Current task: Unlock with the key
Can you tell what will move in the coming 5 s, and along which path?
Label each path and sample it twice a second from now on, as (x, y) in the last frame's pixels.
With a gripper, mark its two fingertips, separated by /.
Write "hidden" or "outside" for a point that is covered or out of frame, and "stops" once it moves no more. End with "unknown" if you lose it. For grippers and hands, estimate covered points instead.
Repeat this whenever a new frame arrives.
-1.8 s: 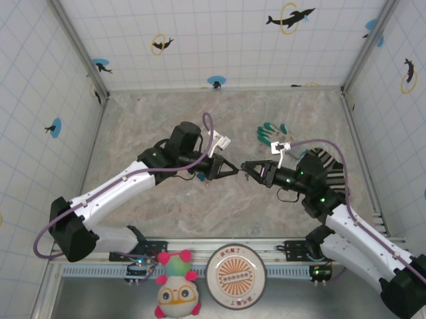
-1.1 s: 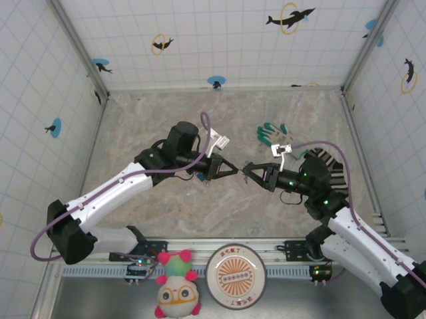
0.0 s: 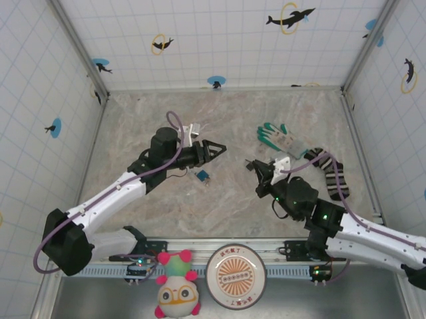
silver keys on a ring: (251, 163) (243, 161) (239, 159) (237, 157) (235, 156) (232, 155) (232, 152) (232, 149) (231, 148) (232, 148) (236, 147)
robot's left gripper: (218, 153)/(225, 149) (231, 156)/(237, 150) (237, 156)/(241, 152) (240, 154)/(240, 154) (238, 154)/(238, 154) (228, 144)/(228, 144) (228, 141)/(228, 141) (229, 139)/(229, 139) stops
robot's right gripper: (254, 162)/(255, 162) (243, 163)/(243, 162) (240, 161)/(241, 160) (241, 162)/(242, 162) (243, 163)/(250, 160) (252, 145)/(258, 145) (239, 144)/(241, 145) (236, 144)/(236, 144) (232, 147)/(232, 147) (234, 146)/(234, 146) (237, 146)/(237, 146)

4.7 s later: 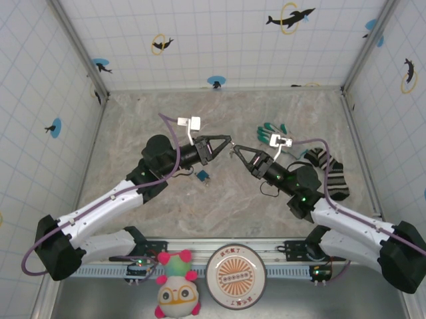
silver keys on a ring: (232, 148) (245, 145) (272, 152) (290, 165) (294, 170) stops
robot's left gripper: (230, 138)/(230, 138) (223, 140)/(232, 140) (225, 143)/(239, 142) (245, 153)/(259, 151) (260, 157)/(273, 154) (260, 163)/(273, 160) (257, 165)/(269, 163) (253, 164)/(266, 162) (242, 156)/(256, 157) (242, 163)/(255, 165) (244, 163)/(253, 165)
robot's right gripper: (236, 146)/(236, 146) (241, 145)/(241, 145) (277, 152)/(277, 152) (293, 167)/(293, 167) (295, 170)/(296, 171) (297, 171)/(297, 171) (298, 173)/(298, 173) stops

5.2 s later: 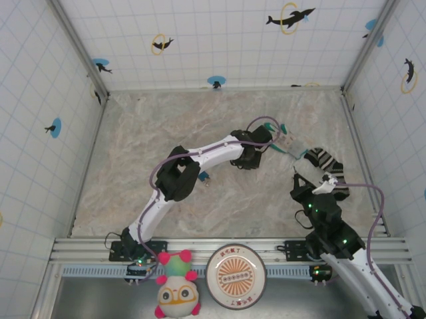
small black padlock: (247, 165) hidden hidden hidden hidden hidden hidden (230, 153) stops
silver keys on a ring: (295, 171) (292, 172) (289, 173) (276, 171) (259, 170) (246, 168) (238, 166) (233, 165) stops
robot's left gripper: (244, 163)/(253, 165) (244, 165)/(250, 167) (239, 169)/(245, 170) (225, 159)/(231, 158) (222, 152)/(228, 150) (222, 154)/(229, 151) (223, 154)/(229, 150) (225, 155)/(230, 151) stops
robot's right gripper: (296, 175)/(296, 175) (294, 177)/(294, 177) (292, 176)/(292, 176) (277, 172)/(277, 172) (258, 176)/(258, 176) (249, 169)/(249, 169) (240, 169)/(241, 169) (235, 168)/(235, 168) stops

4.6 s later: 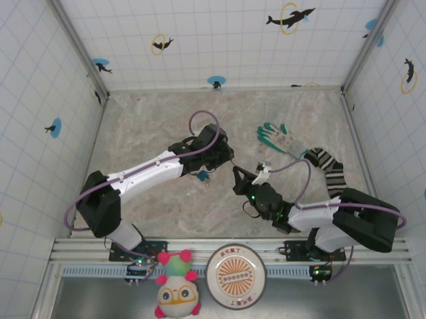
small black padlock: (230, 155) (230, 154) (230, 152) (231, 152) (232, 152) (233, 151) (236, 150) (236, 149) (238, 149) (238, 158) (238, 161)
silver keys on a ring: (234, 165) (235, 164) (234, 162) (234, 161) (235, 160) (235, 159) (238, 157) (237, 156) (238, 156) (238, 167) (238, 172)
robot's left gripper: (226, 156)/(232, 152) (226, 156)/(232, 152) (227, 154)/(232, 150) (228, 153)/(233, 149) (228, 152)/(234, 148) (230, 152)/(235, 148) (233, 152)/(238, 148) (232, 150)/(238, 147) (233, 149)/(239, 145) (234, 158)/(240, 156) (233, 162)/(239, 159)
robot's right gripper: (235, 167)/(236, 167) (236, 167)/(237, 167) (237, 164)/(237, 164) (236, 163)/(237, 163) (237, 163)/(237, 163) (238, 161)/(238, 161) (238, 158)/(239, 158) (237, 155)/(238, 155) (238, 154)/(239, 154) (245, 161)/(248, 162) (246, 169)/(249, 170)

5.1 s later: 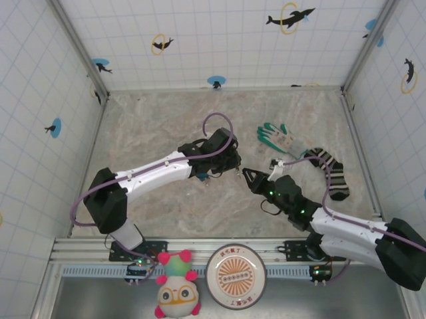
small black padlock: (238, 161) (238, 161) (238, 161) (236, 158) (233, 155) (231, 156) (231, 159) stops
silver keys on a ring: (238, 172) (236, 173) (236, 172) (235, 169) (232, 166) (231, 167) (231, 170) (231, 170) stops
robot's left gripper: (233, 162)/(239, 160) (233, 164)/(239, 161) (233, 163)/(239, 160) (232, 159)/(237, 156) (230, 156)/(236, 153) (228, 157)/(233, 154) (228, 163)/(233, 159) stops
robot's right gripper: (244, 169)/(248, 171) (238, 169)/(242, 170) (238, 167)/(239, 168) (237, 164)/(237, 164) (236, 161)/(236, 161) (235, 161)/(235, 162) (236, 171)/(242, 171) (233, 166)/(240, 166) (238, 165)/(245, 165) (230, 167)/(238, 167) (230, 163)/(234, 163)

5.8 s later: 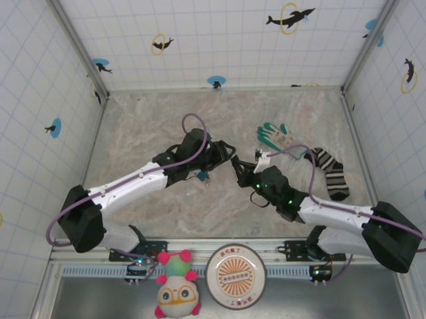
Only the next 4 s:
small black padlock: (234, 159) (234, 163) (231, 169) (229, 174) (235, 169) (241, 162) (244, 161) (240, 161) (240, 161)
silver keys on a ring: (236, 173) (239, 177) (237, 182) (236, 185) (242, 181) (247, 174) (246, 172) (241, 172) (241, 172)
robot's left gripper: (223, 157)/(234, 150) (213, 151)/(224, 149) (219, 160)/(227, 161) (221, 162)/(226, 163) (223, 165)/(227, 166) (204, 161)/(213, 160) (201, 163)/(210, 161) stops
robot's right gripper: (234, 161)/(236, 161) (235, 167)/(237, 167) (231, 174)/(232, 173) (229, 177)/(231, 176) (235, 175)/(236, 173) (243, 164)/(245, 163) (245, 163)/(247, 164) (239, 161)/(241, 162) (241, 161)/(243, 163)

